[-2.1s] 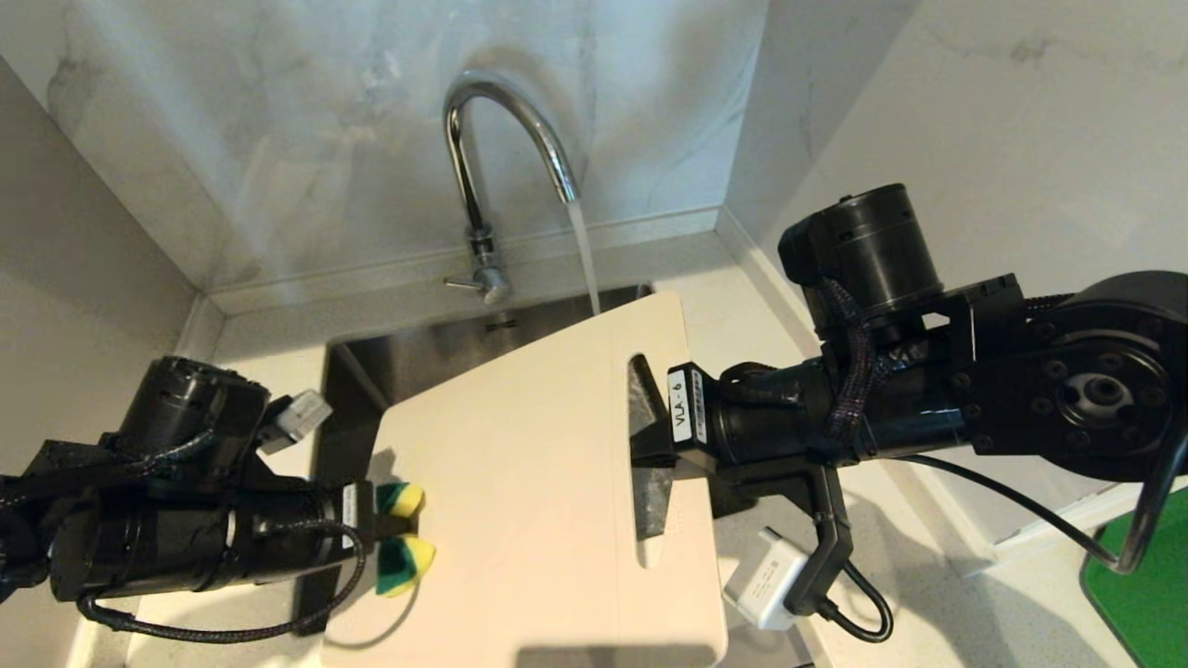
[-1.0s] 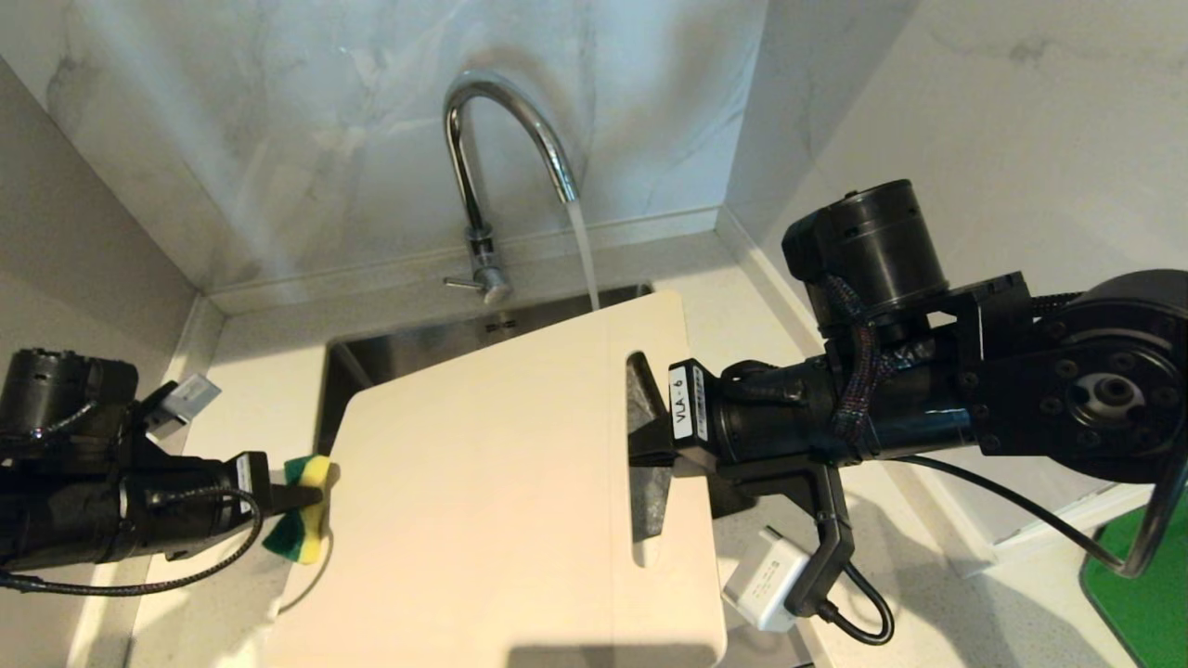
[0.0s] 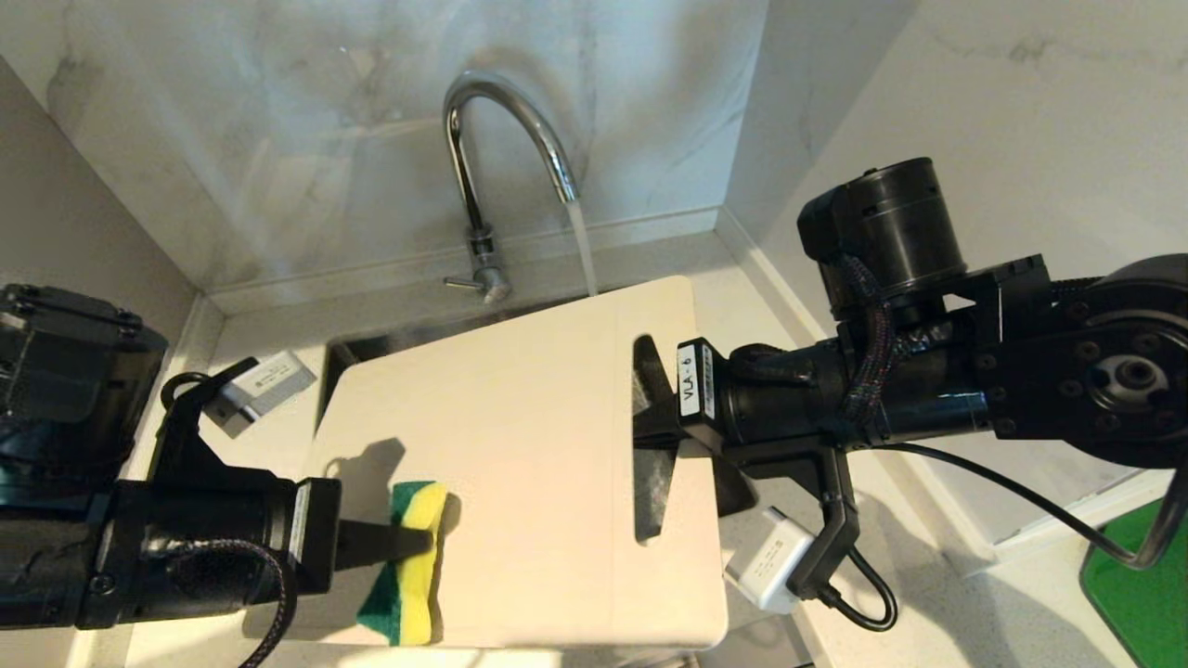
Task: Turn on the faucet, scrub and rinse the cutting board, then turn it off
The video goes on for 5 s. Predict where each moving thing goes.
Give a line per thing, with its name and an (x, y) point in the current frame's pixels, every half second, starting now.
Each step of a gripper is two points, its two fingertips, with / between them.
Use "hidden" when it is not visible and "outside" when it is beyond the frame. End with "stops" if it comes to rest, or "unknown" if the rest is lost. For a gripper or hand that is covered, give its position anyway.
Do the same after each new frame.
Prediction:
yellow and green sponge: (407, 562) (367, 578) (327, 594) (295, 538) (263, 482) (248, 424) (367, 389) (430, 396) (392, 414) (354, 432) (320, 441)
robot's left gripper: (417, 550)/(419, 550) (401, 570)/(402, 569) (327, 587)/(328, 586) (277, 597)/(279, 596) (257, 523)/(258, 522) (253, 418)/(254, 417) (380, 381)/(381, 380) (434, 388)/(435, 387) (420, 389)/(421, 388) (378, 409)/(379, 408) (311, 444)/(312, 443)
robot's right gripper: (624, 438)/(618, 434) (626, 439)/(619, 435) (629, 436)/(623, 432) (631, 436)/(624, 432) (632, 434)/(625, 430) (633, 442)/(626, 438) (635, 443)/(628, 439) (642, 450)/(635, 446) (649, 449)/(642, 445) stops

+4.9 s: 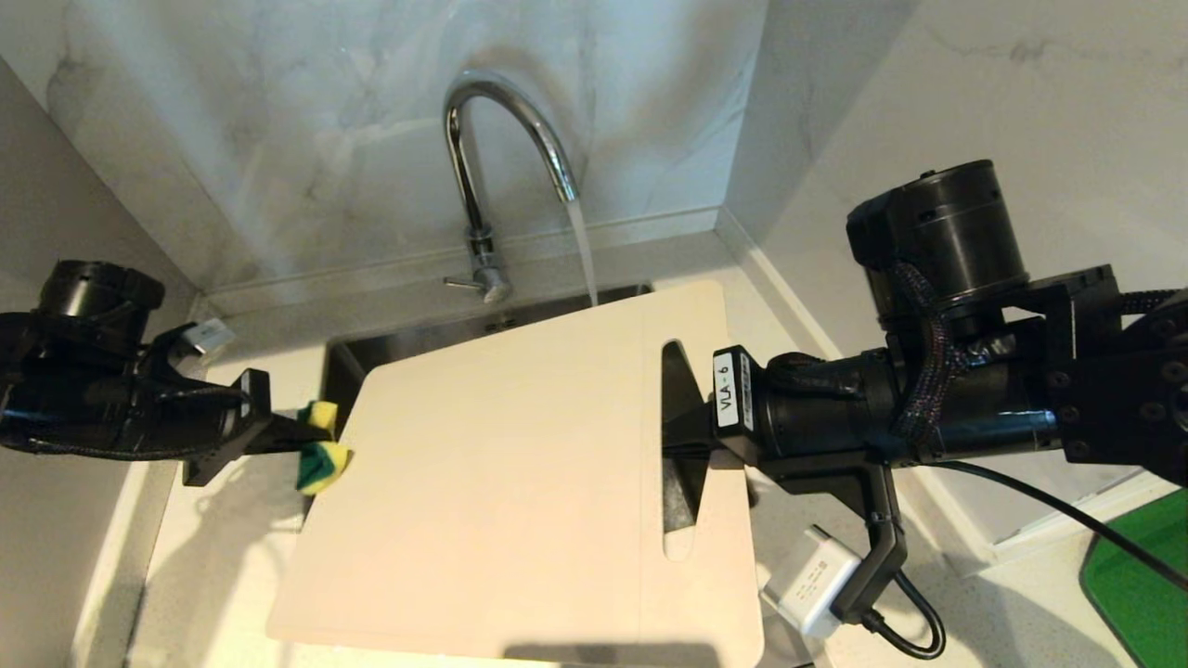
cream cutting board: (525, 486) (524, 486) (523, 486) (522, 486) (529, 481) (536, 475) (538, 443) (540, 409) (543, 400) (542, 383) (545, 376)
yellow and green sponge: (321, 447) (311, 402) (313, 378) (383, 479) (331, 459) (280, 439) (307, 381) (339, 320) (357, 317) (365, 327) (369, 332)
robot's left gripper: (319, 444)/(320, 443) (291, 393)/(292, 392) (327, 371)/(328, 370) (392, 472)/(393, 471) (327, 499)/(328, 497) (281, 445)/(282, 444) (318, 317)/(319, 315) (349, 301)/(350, 299) (365, 313)/(366, 312) (374, 323)/(375, 322) (379, 329)/(380, 327)
robot's right gripper: (651, 447)/(645, 442) (651, 447)/(644, 442) (651, 446)/(644, 441) (653, 446)/(646, 441) (654, 447)/(647, 443) (659, 441)/(652, 436) (656, 399)/(648, 394) (625, 372)/(618, 369) (615, 382)/(609, 379) (611, 360)/(606, 357) (627, 350)/(621, 347)

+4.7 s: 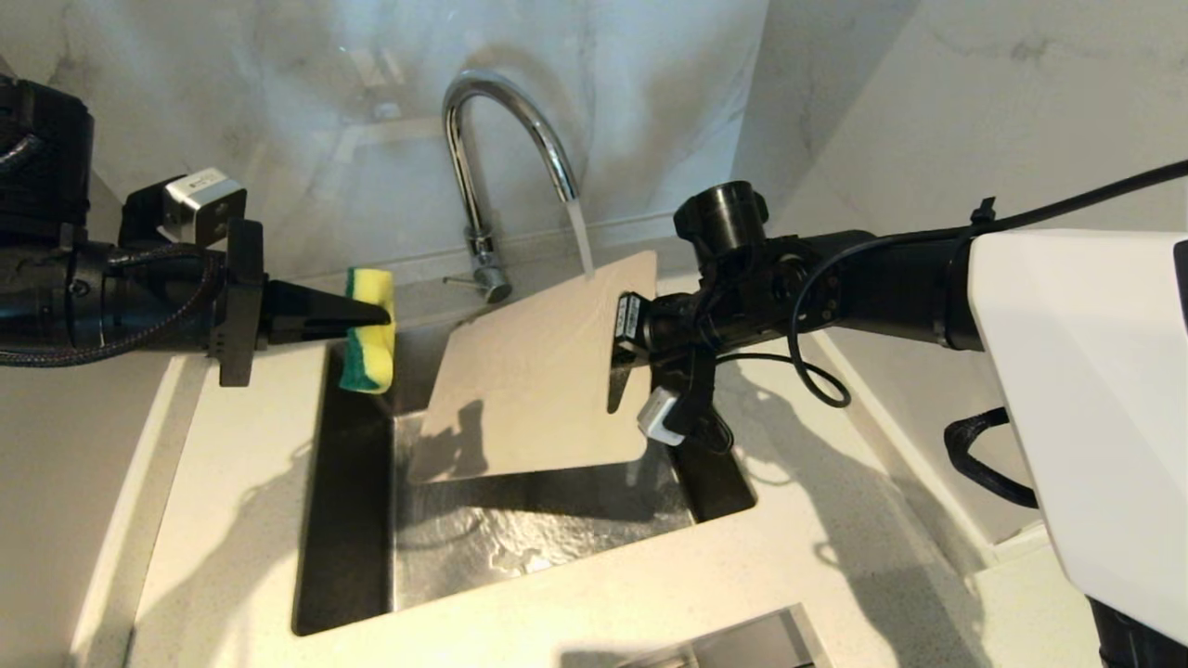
cream cutting board: (542, 377) (547, 376) (549, 379) (548, 390) (525, 402) (502, 414) (486, 418) (481, 411) (476, 404) (493, 404) (503, 402)
yellow and green sponge: (368, 330) (370, 333) (373, 336) (379, 341) (406, 360) (433, 378) (457, 380) (478, 357) (498, 333) (471, 360) (428, 401)
robot's left gripper: (377, 326)/(377, 325) (380, 329)/(380, 328) (382, 331)/(382, 330) (385, 336)/(386, 335) (420, 377)/(421, 376) (447, 401)/(448, 400) (454, 376)/(455, 375) (467, 317)/(468, 315) (503, 323)/(504, 322) (471, 360)/(472, 359) (426, 400)/(427, 400)
robot's right gripper: (617, 355)/(611, 352) (628, 350)/(622, 347) (628, 349)/(622, 346) (623, 365)/(617, 362) (608, 363)/(602, 361) (575, 372)/(568, 369) (571, 376)/(563, 374) (569, 372)/(562, 370) (568, 363)/(560, 359) stops

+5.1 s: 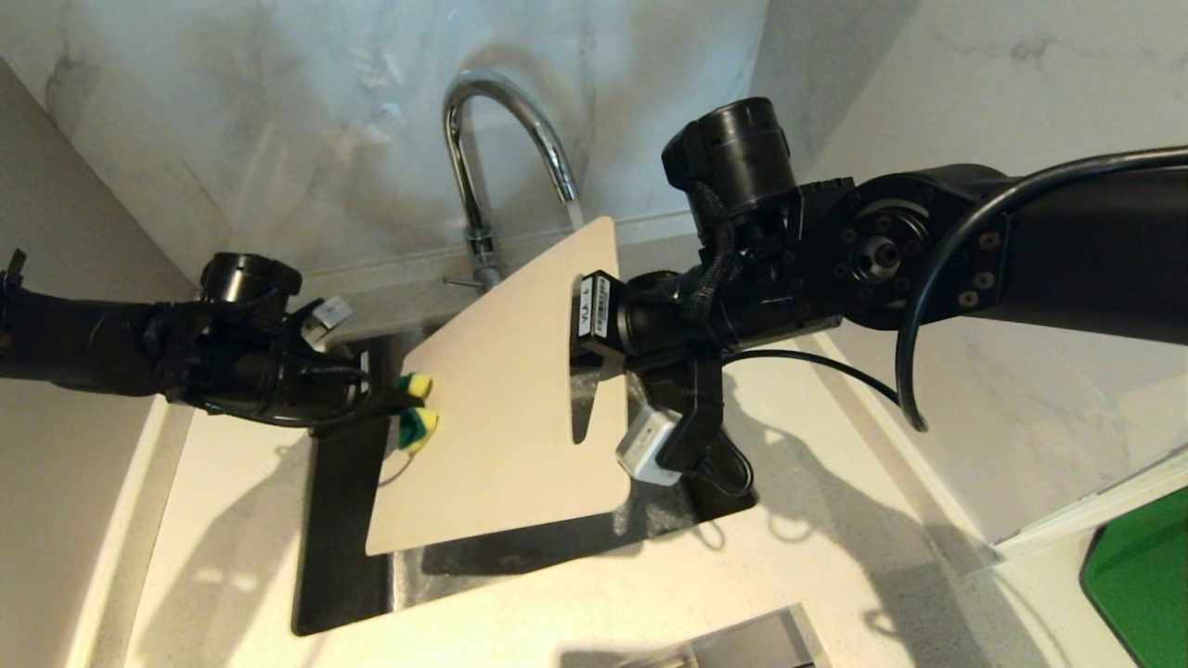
cream cutting board: (505, 401) (498, 395) (484, 389) (467, 382) (473, 385) (479, 377) (470, 377) (462, 378) (464, 374) (469, 368) (488, 368)
yellow and green sponge: (416, 412) (377, 420) (401, 375) (457, 302) (466, 307) (396, 360) (341, 378) (354, 346) (393, 380) (439, 431) (394, 454)
robot's left gripper: (412, 411)/(413, 410) (370, 426)/(371, 426) (359, 381)/(361, 380) (460, 291)/(461, 290) (467, 307)/(468, 306) (391, 364)/(393, 363) (336, 383)/(337, 383) (354, 348)/(355, 347) (440, 328)/(441, 327) (453, 424)/(454, 423) (394, 450)/(395, 449)
robot's right gripper: (566, 358)/(560, 355) (567, 355)/(560, 352) (568, 350)/(561, 347) (559, 345)/(551, 342) (554, 342)/(547, 338) (547, 331)/(540, 328) (550, 340)/(543, 337) (554, 340)/(547, 336) (555, 336)/(548, 331) (564, 333)/(557, 329) (565, 335)/(559, 331)

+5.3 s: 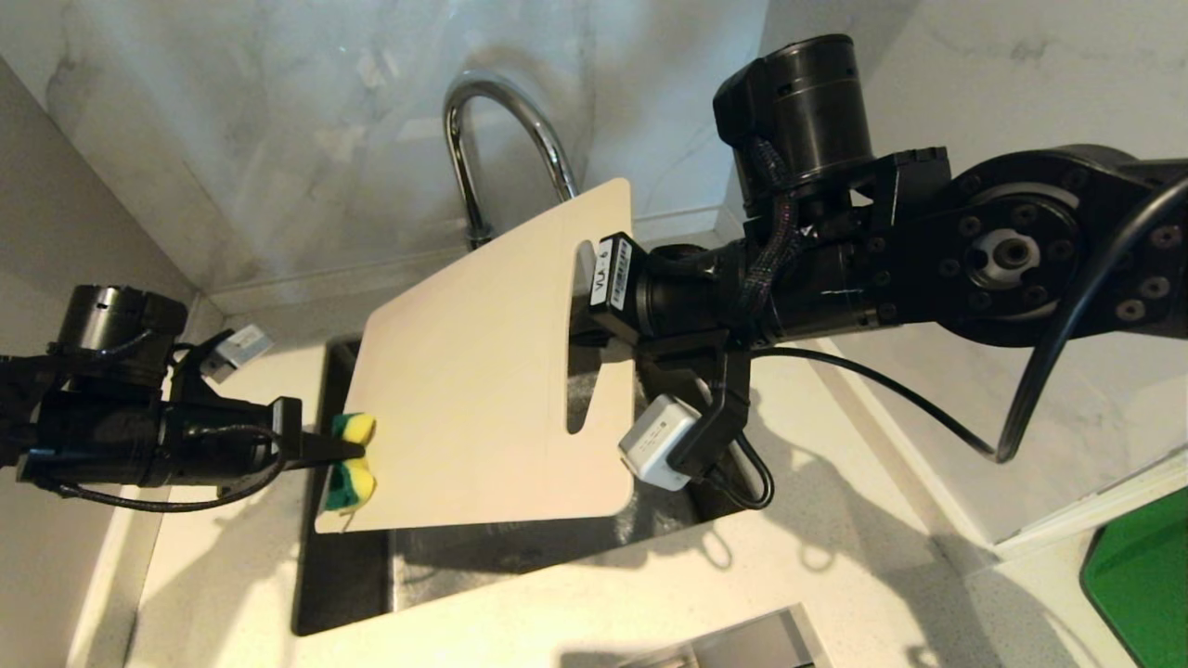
cream cutting board: (488, 369) (478, 368) (458, 371) (467, 382) (494, 393) (509, 381) (550, 331) (611, 305) (738, 274) (823, 307) (848, 370)
yellow and green sponge: (349, 462) (292, 485) (275, 455) (259, 441) (241, 436) (235, 441) (229, 443) stops
robot's left gripper: (350, 458)/(351, 457) (293, 481)/(294, 480) (287, 448)/(287, 448) (263, 436)/(264, 436) (247, 434)/(248, 433) (243, 434)/(244, 434) (234, 439)/(235, 438) (227, 435)/(228, 434) (228, 436)/(229, 436) stops
robot's right gripper: (565, 335)/(557, 330) (565, 333)/(558, 329) (568, 335)/(561, 331) (578, 347)/(571, 342) (607, 360)/(600, 356) (633, 353)/(627, 347) (693, 292)/(687, 284) (761, 287)/(757, 277) (892, 290)/(895, 278) (940, 355)/(944, 343) (944, 420)/(948, 409)

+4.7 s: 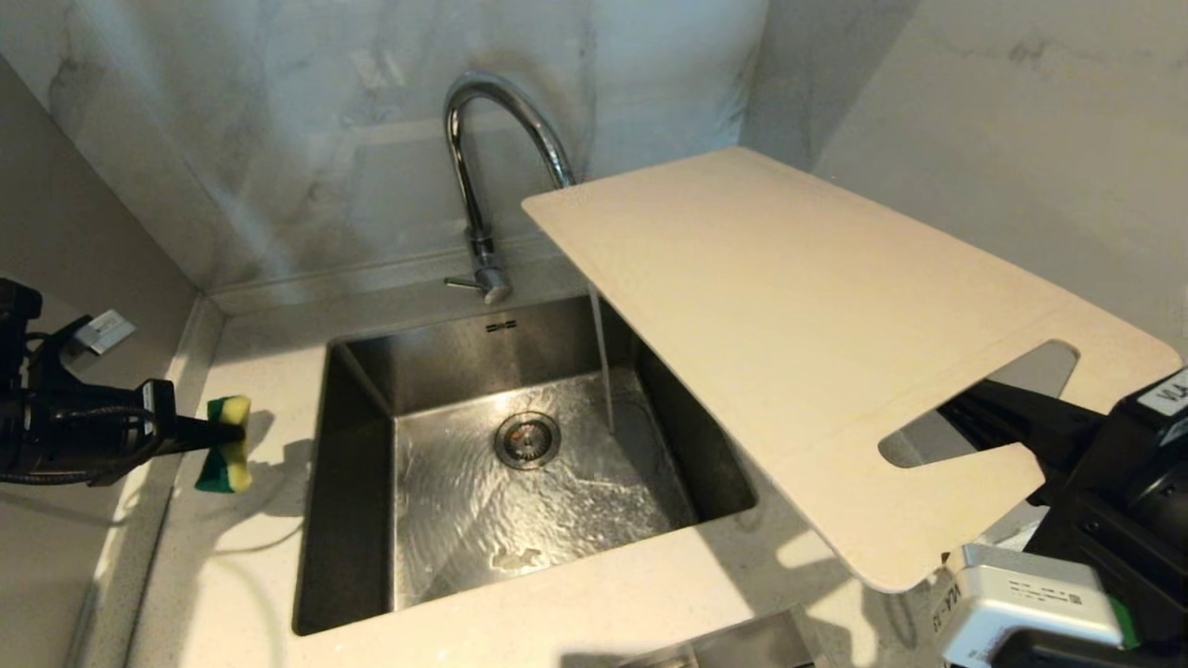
cream cutting board: (839, 343) (851, 393) (861, 431) (857, 460) (843, 488) (829, 516) (825, 532) (799, 529) (786, 534) (780, 544) (775, 544)
yellow and green sponge: (226, 445) (229, 450) (235, 454) (240, 459) (244, 463) (248, 467) (257, 469) (268, 469) (277, 459) (287, 445) (299, 436)
robot's left gripper: (232, 440)/(233, 439) (235, 445)/(236, 444) (239, 450)/(241, 449) (244, 456)/(245, 456) (250, 462)/(251, 462) (254, 465)/(255, 464) (262, 461)/(263, 460) (272, 463)/(274, 463) (280, 460)/(281, 459) (289, 440)/(290, 440) (302, 431)/(303, 431)
robot's right gripper: (937, 393)/(941, 382) (948, 449)/(951, 440) (934, 479)/(936, 470) (919, 512)/(920, 502) (906, 559)/(906, 549) (901, 580)/(900, 570) (898, 630)/(897, 618) (831, 652)/(829, 635) outside outside outside

